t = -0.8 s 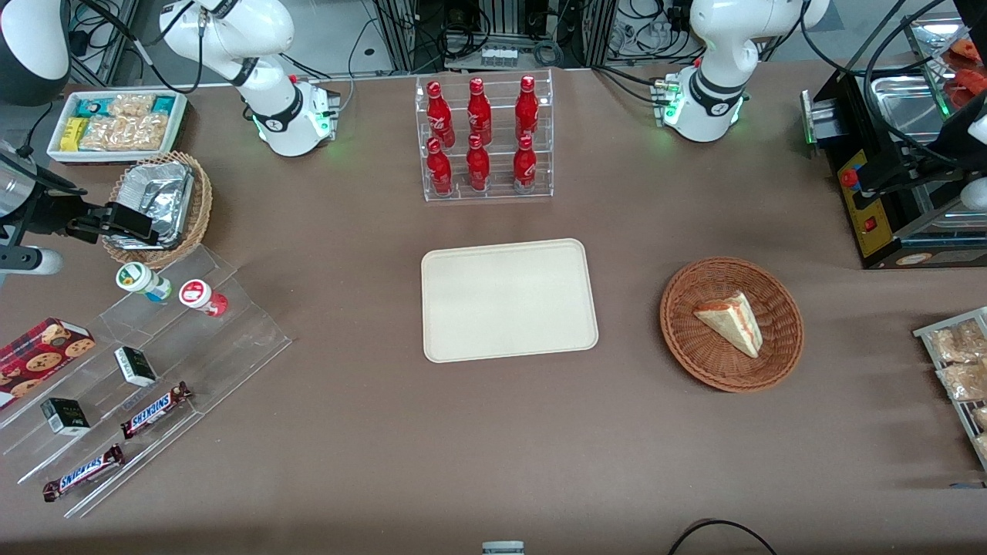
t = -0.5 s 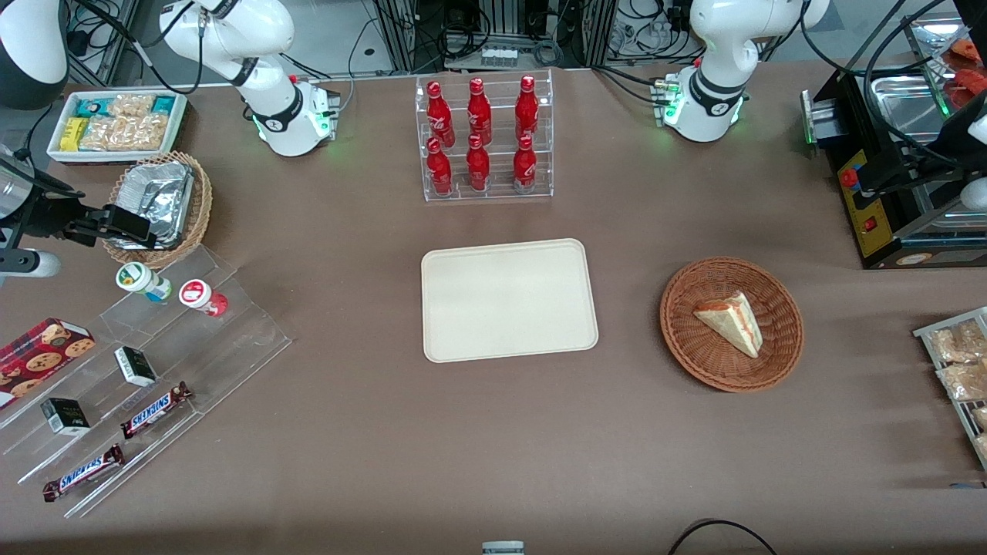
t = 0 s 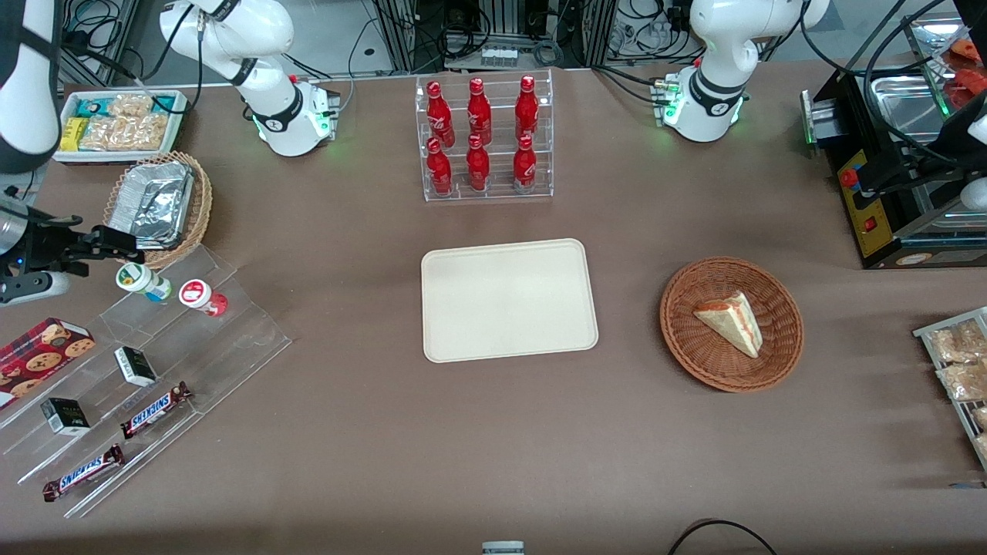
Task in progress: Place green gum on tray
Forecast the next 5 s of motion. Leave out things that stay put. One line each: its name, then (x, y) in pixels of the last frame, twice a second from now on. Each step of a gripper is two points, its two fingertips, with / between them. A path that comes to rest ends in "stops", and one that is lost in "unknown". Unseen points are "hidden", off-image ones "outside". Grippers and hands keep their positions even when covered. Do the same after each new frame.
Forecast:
green and white gum bottle: (143, 281) (143, 281) (143, 281) (143, 281) (143, 281) (146, 279) (159, 270) (172, 261) hidden hidden hidden
gripper: (90, 271)/(142, 259) (96, 297)/(143, 270) (97, 295)/(141, 267) (110, 291)/(153, 265) (109, 294)/(152, 269) (122, 292)/(149, 276) (114, 287)/(141, 270) (123, 271)/(152, 252) (220, 259)/(251, 243) (343, 259)/(373, 251) (443, 278)/(470, 275)

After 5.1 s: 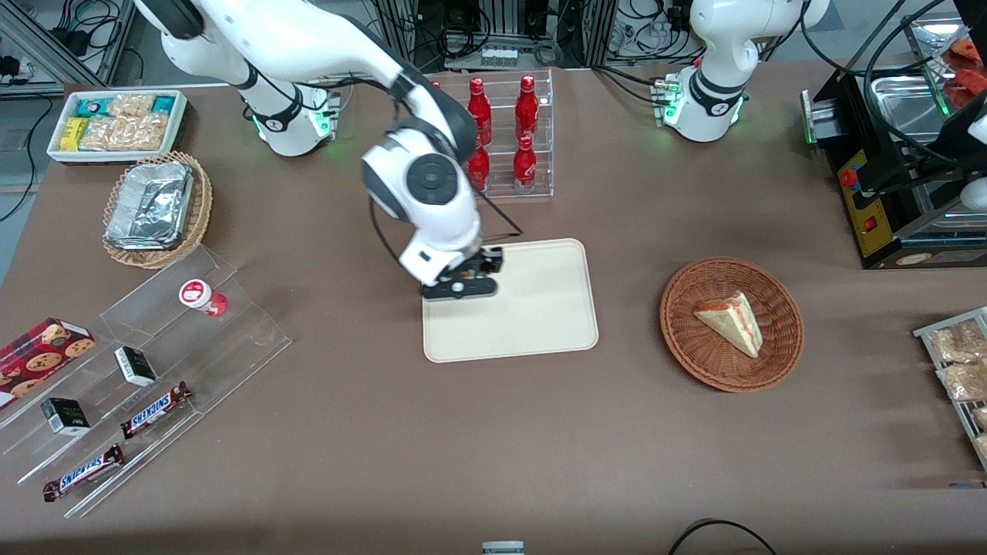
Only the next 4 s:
gripper: (455, 279)/(482, 276) (483, 281)/(509, 279) (491, 281)/(516, 278) (491, 282)/(515, 280) (483, 286)/(522, 283) (443, 274)/(488, 273) (324, 249)/(378, 247) (195, 225)/(252, 222) (121, 220)/(177, 218)

